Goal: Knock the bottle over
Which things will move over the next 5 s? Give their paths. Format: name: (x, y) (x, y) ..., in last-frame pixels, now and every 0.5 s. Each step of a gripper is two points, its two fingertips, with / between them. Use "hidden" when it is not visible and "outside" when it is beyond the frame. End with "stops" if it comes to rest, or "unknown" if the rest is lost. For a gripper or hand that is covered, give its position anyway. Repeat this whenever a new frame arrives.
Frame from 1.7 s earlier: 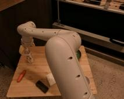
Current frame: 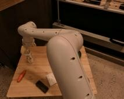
robot's right gripper: (23, 53)/(34, 46) (23, 53)/(34, 46) (23, 53)/(33, 45) (21, 48)/(26, 43) (21, 45)/(22, 45) (21, 46)/(21, 46) (20, 44)/(21, 43) (22, 43)/(23, 42) (24, 42)/(24, 42) (24, 45)/(25, 44) (24, 46)/(24, 46)

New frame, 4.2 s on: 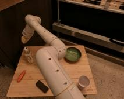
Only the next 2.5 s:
robot's right gripper: (23, 43)/(24, 42) (24, 45)/(24, 45) (24, 47)/(24, 47) (22, 48)/(23, 47) (22, 48)/(23, 47) (26, 50)/(26, 49)

